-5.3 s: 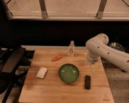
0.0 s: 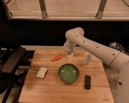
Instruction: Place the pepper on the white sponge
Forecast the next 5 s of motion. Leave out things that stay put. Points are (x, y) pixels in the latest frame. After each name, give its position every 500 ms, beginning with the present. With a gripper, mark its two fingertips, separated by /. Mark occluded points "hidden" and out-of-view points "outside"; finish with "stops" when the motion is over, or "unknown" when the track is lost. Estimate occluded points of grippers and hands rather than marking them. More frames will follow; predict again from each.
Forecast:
robot's right gripper: (67, 63)/(61, 52) (64, 63)/(58, 53) (60, 61)/(58, 57) (55, 61)/(54, 60) (55, 64)/(52, 60) (60, 64)/(53, 55) (62, 62)/(57, 54) (56, 61)/(54, 58) (54, 62)/(52, 59) (60, 63)/(54, 54) (61, 61)/(55, 52)

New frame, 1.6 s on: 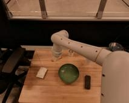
robot's right gripper: (54, 62)/(53, 61) (55, 64)/(52, 59) (61, 63)/(54, 54) (62, 62)/(57, 55) (55, 60)/(54, 59) (54, 62)/(51, 59) (60, 63)/(55, 54) (60, 60)/(55, 52) (57, 59)/(55, 56) (60, 61)/(55, 54) (61, 63)/(56, 54)

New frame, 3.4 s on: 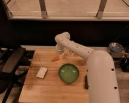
red-orange pepper: (57, 58) (57, 58) (57, 57) (57, 57) (57, 56) (57, 56) (57, 55) (57, 55) (57, 54) stops
robot's right gripper: (61, 61)/(55, 52) (57, 59)/(54, 55) (59, 60)/(55, 54) (61, 62)/(56, 53) (60, 64)/(55, 56) (59, 63)/(55, 56) (59, 63)/(55, 56) (58, 62)/(55, 57) (57, 59)/(57, 59) (58, 57)/(57, 56) (57, 55)/(57, 54)

